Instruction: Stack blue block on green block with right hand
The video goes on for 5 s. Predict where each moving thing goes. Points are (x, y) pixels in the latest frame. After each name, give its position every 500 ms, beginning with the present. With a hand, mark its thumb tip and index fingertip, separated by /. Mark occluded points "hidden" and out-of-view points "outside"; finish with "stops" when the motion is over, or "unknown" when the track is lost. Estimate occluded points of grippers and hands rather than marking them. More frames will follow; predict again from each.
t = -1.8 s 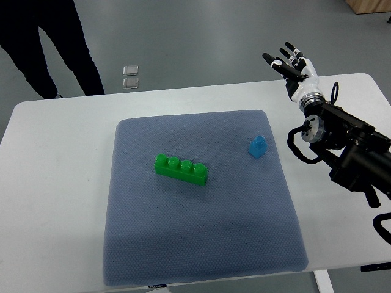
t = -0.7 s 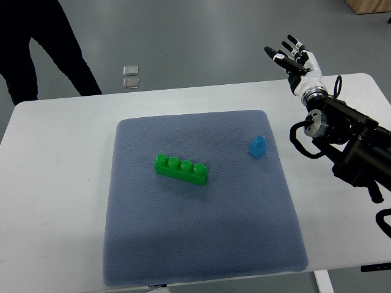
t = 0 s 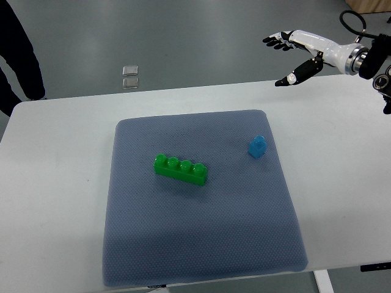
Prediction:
blue block: (258, 147) (258, 147) (258, 147) (258, 147) (258, 147) (258, 147) (258, 147) (258, 147) (258, 147) (255, 142) (233, 136)
white and black robot hand: (276, 84)/(263, 41) (271, 130)/(242, 100) (268, 150)/(239, 125) (267, 155)/(241, 135) (266, 154)/(245, 140) (264, 152)/(247, 143) (261, 152)/(245, 144) (259, 152)/(244, 146) (258, 152)/(247, 147) (254, 147)/(246, 143) (233, 142)/(223, 139)

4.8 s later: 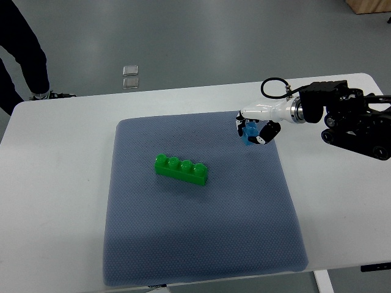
blue block: (250, 134) (206, 140) (189, 153) (188, 156) (188, 159) (187, 162) (186, 165) (185, 167) (185, 165) stops
white and black robot hand: (249, 139)/(240, 136) (208, 146)/(197, 144) (191, 158)/(180, 157) (189, 161)/(178, 161) (190, 164)/(179, 163) (189, 168)/(178, 167) (188, 171)/(177, 170) (186, 173)/(176, 173) (191, 170)/(169, 167) (194, 170)/(161, 159) (202, 131)/(173, 106)

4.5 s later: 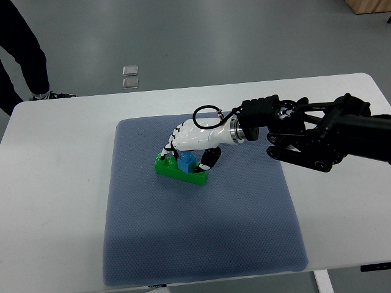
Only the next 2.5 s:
white and black robot hand: (194, 170)/(161, 159) (202, 131)/(174, 106) (210, 92)/(186, 52) (233, 50)/(238, 10) (249, 46)/(268, 33) (251, 53)/(270, 45)

